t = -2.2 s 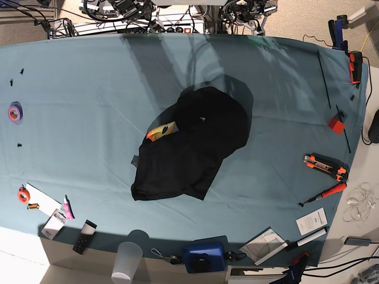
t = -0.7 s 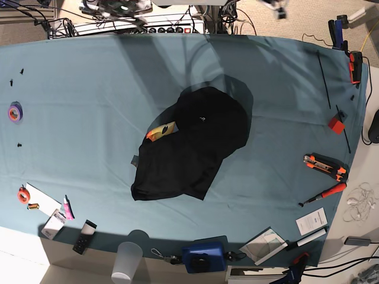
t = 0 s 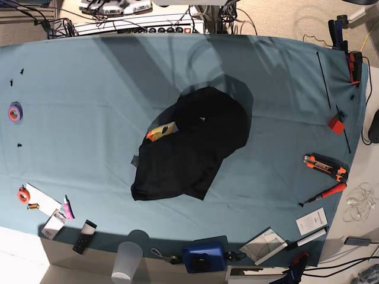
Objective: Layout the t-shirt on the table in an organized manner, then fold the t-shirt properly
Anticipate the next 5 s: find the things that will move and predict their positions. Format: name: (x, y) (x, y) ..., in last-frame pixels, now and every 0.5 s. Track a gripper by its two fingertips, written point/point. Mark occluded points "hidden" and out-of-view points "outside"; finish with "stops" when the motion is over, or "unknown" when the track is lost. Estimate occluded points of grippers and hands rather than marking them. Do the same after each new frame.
black t-shirt: (189, 145) (189, 145) (189, 145) (189, 145) (189, 145) (189, 145) (189, 145) (189, 145) (189, 146) (178, 147) (165, 147)
robot's left gripper: outside outside (319, 28)/(318, 28) (303, 72)/(292, 67) (303, 87)/(285, 78) (303, 87)/(285, 78) (303, 87)/(285, 78) (303, 88)/(285, 80) (303, 88)/(285, 80) (303, 88)/(285, 80) (254, 77)/(238, 65)
robot's right gripper: outside outside (140, 48)/(139, 48) (119, 83)/(119, 83) (127, 80)/(115, 90) (145, 121)/(132, 132) (151, 137)/(141, 150) (176, 134)/(167, 147) (171, 155)/(170, 155) (113, 165)/(112, 165) (63, 148)/(63, 148)

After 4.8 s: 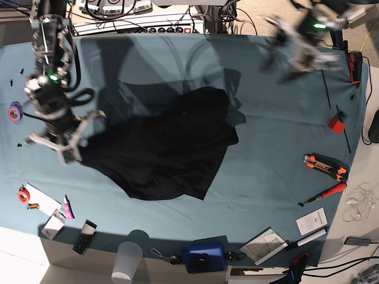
black t-shirt: (170, 148) (158, 145) (152, 141) (154, 142) (167, 144) (205, 142) (206, 140) (206, 140) (205, 143) (203, 150) (201, 151)
robot's left gripper: (287, 84)/(270, 74) (222, 96)/(202, 75) (205, 104)/(187, 83) (208, 114)/(192, 95) (235, 125)/(234, 124) (286, 148)/(284, 147) (280, 141)/(278, 141) (280, 141)/(278, 141) (280, 141)/(278, 141) (280, 141)/(278, 141) (279, 138)/(277, 138)
robot's right gripper: (78, 150)/(78, 151) (53, 147)/(53, 147) (49, 137)/(48, 137) (49, 137)/(48, 137) (53, 153)/(53, 153) (50, 166)/(50, 166) (91, 135)/(85, 138) (164, 99)/(158, 111) (174, 88)/(172, 94) (158, 134)/(158, 134) (101, 173)/(100, 174)

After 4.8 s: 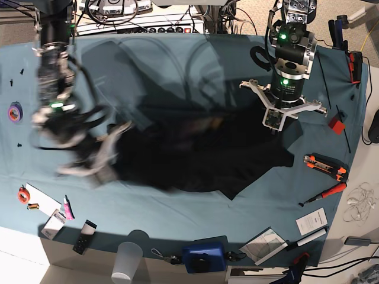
black t-shirt: (201, 154) (201, 148) (213, 139) (214, 139) (214, 138) (214, 138) (214, 138) (215, 139) (214, 139) (207, 143) (190, 147)
robot's left gripper: (279, 138)/(277, 137) (277, 132)/(275, 131) (287, 117)/(266, 110) (285, 116)/(263, 110) (305, 110)/(284, 105) (310, 109)/(289, 104) (310, 110)/(288, 105) (309, 111)/(288, 107) (303, 113)/(281, 109) (303, 113)/(281, 109) (291, 116)/(269, 110)
robot's right gripper: (119, 169)/(118, 169) (93, 174)/(92, 174) (57, 178)/(56, 178) (73, 174)/(66, 177) (146, 140)/(141, 149) (171, 137)/(169, 147) (166, 130)/(163, 139) (178, 127)/(176, 136) (174, 130)/(174, 131) (140, 164)/(140, 164) (82, 183)/(81, 183)

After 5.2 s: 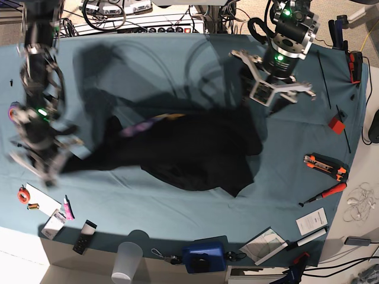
black t-shirt: (181, 148) (155, 135) (156, 134) (156, 134) (156, 135) (166, 152) (172, 162) (174, 162) (171, 165) stops
robot's left gripper: (272, 118)/(251, 108) (250, 117)/(231, 102) (236, 117)/(220, 101) (228, 139)/(214, 121) (209, 143)/(209, 142) (249, 214)/(248, 214) (266, 234)/(252, 226) (268, 249)/(250, 241) (279, 225)/(263, 217) (264, 233)/(250, 223) (225, 181)/(213, 170)
robot's right gripper: (57, 170)/(57, 171) (11, 149)/(11, 149) (11, 144)/(11, 144) (15, 135)/(15, 135) (16, 135)/(15, 135) (15, 139)/(15, 139) (15, 139)/(15, 139) (15, 139)/(15, 139) (20, 141)/(19, 141) stops

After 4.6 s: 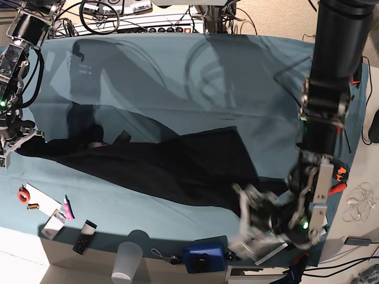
black t-shirt: (169, 167) (169, 167) (169, 167) (169, 167) (169, 168) (168, 169) (169, 167) (184, 157) (181, 160) (179, 163) (176, 166)
robot's left gripper: (243, 219)/(231, 208) (226, 182)/(213, 171) (227, 183)/(214, 173) (228, 178)/(214, 170) (204, 179)/(197, 175) (199, 183)/(197, 182) (209, 164)/(207, 162) (246, 130)/(244, 129) (291, 101)/(290, 100) (314, 114)/(312, 113) (282, 196)/(280, 195)
robot's right gripper: (20, 142)/(20, 142) (20, 142)/(20, 142) (20, 142)/(20, 142) (20, 142)/(20, 142) (20, 142)/(20, 142) (20, 142)/(20, 142) (20, 143)/(20, 143) (53, 136)/(52, 136) (80, 106)/(79, 106) (84, 119)/(84, 119) (58, 197)/(57, 197)

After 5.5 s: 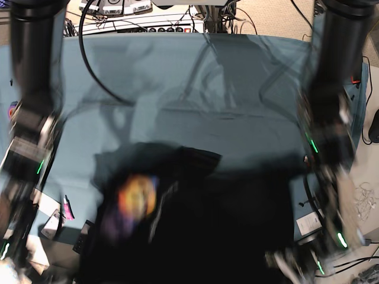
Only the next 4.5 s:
black t-shirt: (187, 228) (184, 254) (175, 210) (172, 178) (181, 151) (190, 137) (194, 133) stops
robot's left gripper: outside outside (275, 217)/(273, 216) (264, 134)/(263, 133) (292, 100)/(290, 99) (304, 70)/(303, 69) (304, 70)/(303, 70) (308, 69)/(306, 68) stops
robot's right gripper: outside outside (45, 233)/(44, 233) (28, 142)/(28, 142) (46, 92)/(46, 92) (59, 67)/(59, 67) (56, 70)/(51, 71) (86, 62)/(78, 65) (103, 65)/(94, 68) (102, 67)/(101, 67)

